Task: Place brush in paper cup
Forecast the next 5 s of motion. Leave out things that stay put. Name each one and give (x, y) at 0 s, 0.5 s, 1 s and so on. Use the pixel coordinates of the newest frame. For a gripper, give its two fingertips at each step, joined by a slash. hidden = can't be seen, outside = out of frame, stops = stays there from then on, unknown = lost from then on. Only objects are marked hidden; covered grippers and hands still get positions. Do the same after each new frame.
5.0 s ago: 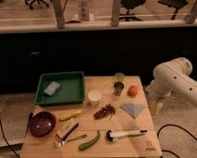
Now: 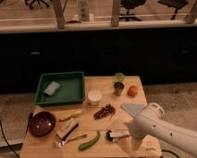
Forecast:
robot's right gripper: (134, 149)/(125, 125) (134, 151)/(124, 127) (133, 152)/(124, 128) (134, 153)/(124, 129) (134, 153)/(124, 129) (134, 153)/(124, 129) stops

